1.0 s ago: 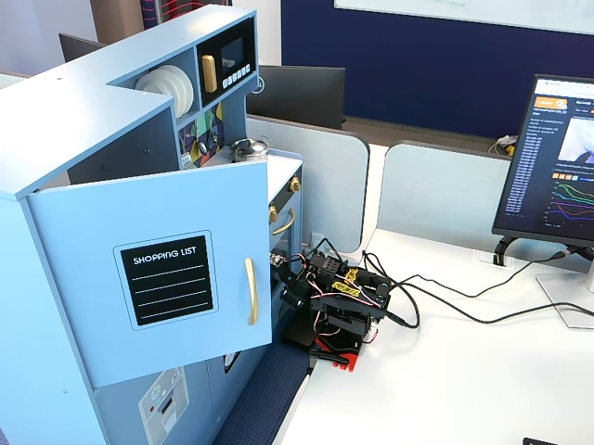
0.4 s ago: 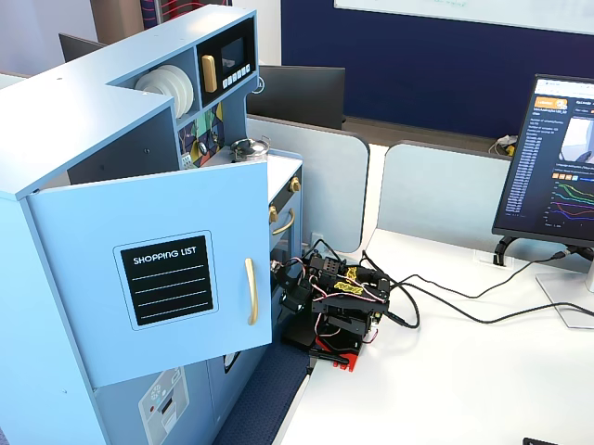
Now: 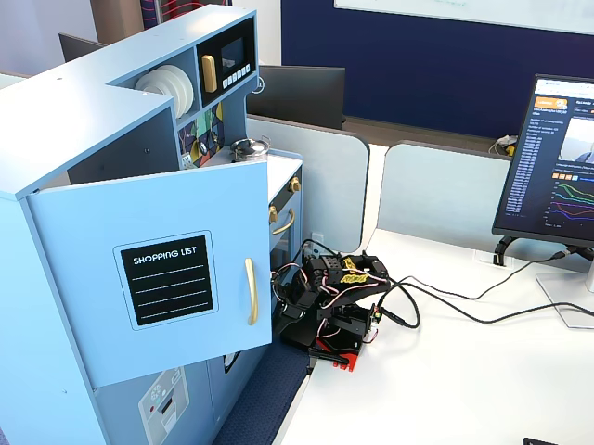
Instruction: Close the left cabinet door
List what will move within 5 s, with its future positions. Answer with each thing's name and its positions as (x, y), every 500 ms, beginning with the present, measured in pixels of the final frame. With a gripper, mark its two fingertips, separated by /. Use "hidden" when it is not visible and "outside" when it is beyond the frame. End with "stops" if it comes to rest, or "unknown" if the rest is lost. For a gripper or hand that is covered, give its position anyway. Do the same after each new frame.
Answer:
blue cabinet door with shopping list: (163, 271) (163, 271) (163, 271) (163, 270) (159, 268) (145, 258) (130, 249) (122, 243) stops
black robot gripper: (266, 332)/(273, 338) (265, 320)/(276, 326) (286, 311)/(298, 317) (277, 318)/(289, 324) (263, 319)/(276, 326) (235, 299)/(244, 307) (206, 278)/(211, 287) (210, 274)/(213, 282) (262, 295)/(264, 300) (277, 306)/(279, 310) (278, 309)/(280, 312)

